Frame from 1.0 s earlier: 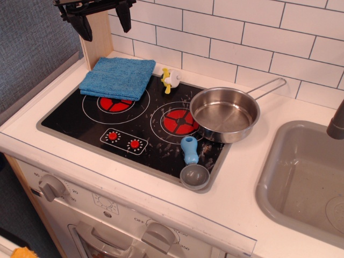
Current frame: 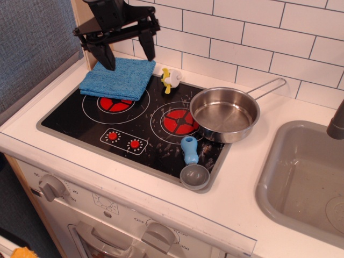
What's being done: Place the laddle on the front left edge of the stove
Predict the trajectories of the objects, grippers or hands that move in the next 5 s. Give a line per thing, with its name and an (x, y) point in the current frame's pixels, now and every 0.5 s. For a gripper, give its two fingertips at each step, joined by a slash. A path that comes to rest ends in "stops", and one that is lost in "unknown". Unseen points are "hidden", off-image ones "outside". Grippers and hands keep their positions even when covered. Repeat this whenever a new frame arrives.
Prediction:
gray ladle with blue handle: (193, 165) (193, 165) (193, 165) (192, 165) (188, 163) (166, 149) (144, 106) (105, 99) (77, 108) (71, 114) (70, 117)
black robot gripper: (112, 70)/(151, 60) (145, 124)/(189, 120) (160, 155)/(203, 154) (171, 164)/(208, 165) (178, 162)/(200, 162) (156, 147)/(178, 147) (133, 105)/(156, 104) (95, 99)/(115, 97) (67, 108)/(87, 104) (59, 114)/(82, 111) (50, 120)/(89, 114)

